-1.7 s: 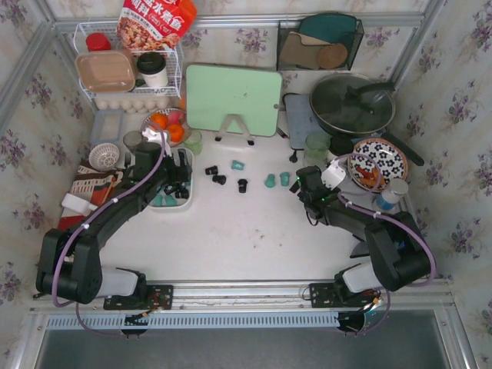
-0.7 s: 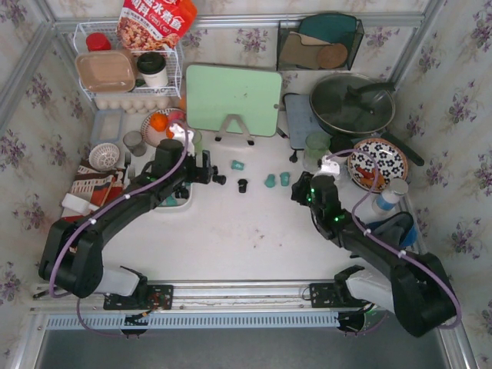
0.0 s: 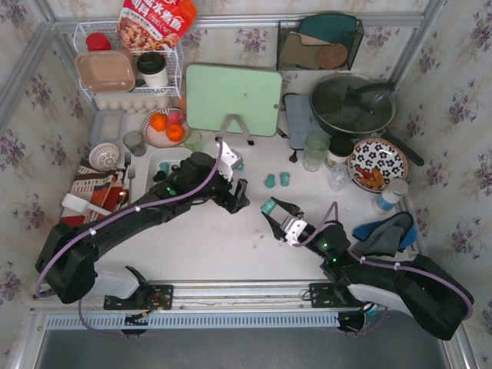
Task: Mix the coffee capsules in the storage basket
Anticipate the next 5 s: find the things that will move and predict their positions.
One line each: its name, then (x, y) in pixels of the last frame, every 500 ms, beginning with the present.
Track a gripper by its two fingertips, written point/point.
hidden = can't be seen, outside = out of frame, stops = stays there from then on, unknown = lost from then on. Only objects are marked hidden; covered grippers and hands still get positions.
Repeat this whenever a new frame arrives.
teal coffee capsule: (268, 206) (267, 206) (267, 205) (261, 198) hidden hidden hidden hidden hidden hidden hidden
robot's left gripper: (233, 187)/(249, 202) (258, 195)/(268, 210) (267, 203)/(272, 212) (263, 198)/(267, 202) (197, 171)/(202, 172) (171, 173)/(183, 171) (169, 175)/(190, 173) (170, 171)/(192, 170) (172, 169)/(195, 170) (171, 170)/(196, 170) (215, 170)/(234, 186)
robot's right gripper: (262, 210)/(270, 198) (260, 211)/(268, 199) (261, 211)/(268, 199) (257, 218)/(272, 195) (261, 184)/(288, 171) (250, 183)/(271, 179) (259, 179)/(274, 180) (261, 179)/(276, 180) (268, 171)/(282, 173) (274, 178)/(280, 179) (269, 174)/(275, 174)

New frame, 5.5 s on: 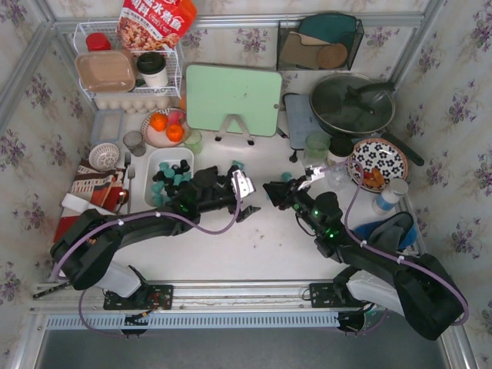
teal coffee capsule: (268, 194) (267, 197) (265, 199) (264, 199) (260, 197) hidden hidden hidden (170, 184) hidden (170, 184)
teal coffee capsule: (286, 178) (286, 178) (286, 178) (286, 178) (286, 178) (286, 178) hidden hidden hidden hidden (264, 188)
robot's left gripper: (251, 181)/(260, 207) (264, 181)/(271, 208) (268, 184)/(275, 210) (270, 190)/(273, 206) (265, 188)/(269, 201) (236, 169)/(243, 179) (173, 166)/(184, 167) (163, 174)/(187, 172) (167, 167)/(191, 168) (194, 168)/(215, 180) (234, 180)/(244, 207)
robot's right gripper: (265, 183)/(270, 182) (265, 189)/(270, 188) (263, 191)/(267, 190) (261, 191)/(265, 190) (262, 189)/(273, 187) (270, 186)/(284, 185) (273, 191)/(286, 190) (283, 179)/(294, 180) (283, 178)/(294, 179) (287, 178)/(291, 179) (265, 187)/(271, 185)

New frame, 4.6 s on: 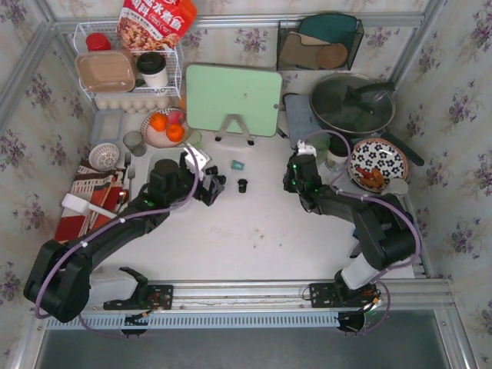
robot's left gripper: (205, 170)/(224, 187) (244, 183)/(250, 211) (258, 185)/(262, 212) (263, 191)/(265, 203) (245, 184)/(250, 196) (175, 172)/(186, 175) (161, 185)/(173, 183) (156, 191)/(167, 188) (149, 191)/(171, 183) (150, 184)/(174, 176) (148, 188)/(172, 177)
robot's right gripper: (285, 179)/(290, 180) (261, 191)/(266, 189) (256, 198)/(261, 196) (255, 198)/(259, 196) (257, 188)/(269, 184) (253, 184)/(263, 183) (243, 186)/(253, 184) (241, 186)/(252, 185) (238, 185)/(248, 183) (238, 182)/(246, 180) (238, 181)/(246, 180)

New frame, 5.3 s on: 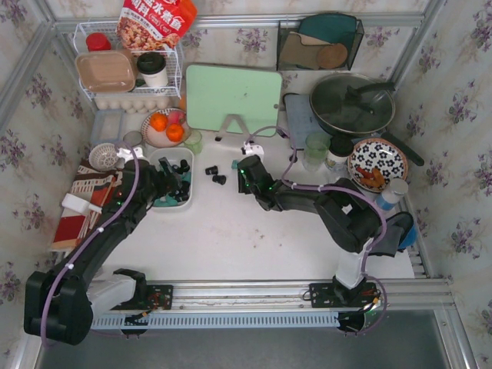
black coffee capsule: hidden hidden hidden (251, 200) (246, 198) (244, 197) hidden hidden hidden hidden (168, 172)
teal coffee capsule: (238, 165) (238, 165) (238, 165) (238, 165) (238, 165) (238, 165) (238, 165) hidden hidden (242, 172) (242, 180)
robot's left gripper: (156, 186)/(179, 177) (172, 181)/(196, 177) (216, 183)/(235, 200) (242, 193)/(252, 220) (250, 193)/(256, 208) (225, 177)/(234, 187) (164, 169)/(175, 168) (159, 170)/(177, 166) (177, 170)/(196, 171) (214, 175)/(228, 194) (242, 173)/(250, 200)
robot's right gripper: (240, 181)/(248, 180) (244, 177)/(252, 176) (252, 184)/(260, 183) (248, 199)/(255, 197) (243, 201)/(249, 198) (244, 180)/(258, 175) (234, 174)/(243, 161) (234, 168)/(239, 155) (236, 168)/(238, 163) (241, 177)/(246, 171) (239, 184)/(244, 180)

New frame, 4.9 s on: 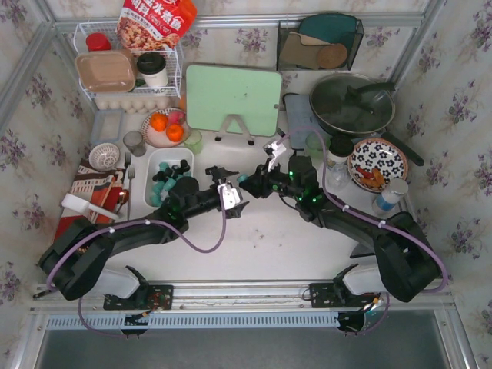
teal coffee capsule: (242, 179) (241, 182) hidden hidden hidden hidden hidden hidden (160, 181) stops
black coffee capsule: (219, 179) (219, 179) hidden (219, 179) (219, 179) (222, 179) (235, 177) (237, 184) (239, 189) hidden hidden
robot's left gripper: (240, 174)/(249, 201) (246, 177)/(250, 190) (218, 163)/(226, 173) (165, 168)/(176, 169) (155, 176)/(175, 171) (170, 169)/(190, 170) (215, 177)/(230, 198) (235, 174)/(246, 198) (241, 181)/(246, 194) (193, 154)/(204, 161) (163, 152)/(175, 153)
robot's right gripper: (240, 183)/(245, 179) (238, 186)/(243, 183) (245, 170)/(260, 163) (231, 176)/(242, 165) (216, 181)/(223, 168) (219, 180)/(222, 172) (230, 178)/(235, 174) (231, 187)/(236, 183) (231, 189)/(239, 183) (248, 177)/(263, 170) (269, 186)/(289, 179)

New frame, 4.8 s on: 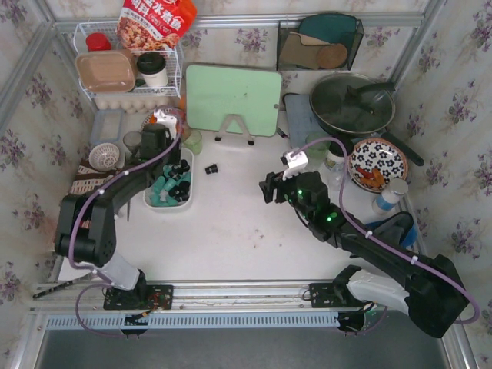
white storage basket: (169, 179) (169, 179) (169, 179) (169, 179) (169, 179) (169, 179) (169, 179) (169, 179) (169, 179) (173, 179) (182, 178)
teal coffee capsule: (170, 184) (170, 184) (170, 184) (170, 184) (170, 184) hidden (169, 185) (168, 188) (166, 189) (168, 189) (179, 189)
teal coffee capsule: (158, 187) (158, 187) (158, 187) hidden hidden hidden hidden (156, 188) hidden (160, 188) (171, 191)
black coffee capsule: (168, 172) (168, 172) hidden hidden hidden hidden hidden hidden hidden (174, 178) (184, 179)
teal coffee capsule: (160, 181) (160, 181) hidden hidden hidden hidden hidden hidden hidden (163, 181) (172, 181)
black coffee capsule: hidden (177, 167) hidden hidden hidden hidden hidden hidden hidden (179, 168) (188, 169)
black coffee capsule: (211, 169) (211, 170) (211, 170) (211, 170) (211, 170) (211, 168) hidden hidden hidden (169, 162) (173, 162)
robot's left gripper: (166, 151)/(179, 153) (158, 157)/(179, 157) (196, 159)/(217, 166) (205, 165)/(225, 167) (206, 168)/(222, 167) (211, 168)/(217, 167) (188, 157)/(197, 157) (166, 179)/(184, 177) (150, 173)/(178, 171) (118, 182)/(142, 174) (137, 184)/(159, 184)
robot's right gripper: (260, 182)/(278, 175) (284, 188)/(308, 183) (292, 188)/(316, 185) (291, 188)/(315, 184) (288, 188)/(312, 184) (296, 189)/(320, 187) (316, 183)/(341, 187) (332, 184)/(357, 190) (326, 178)/(352, 182) stops

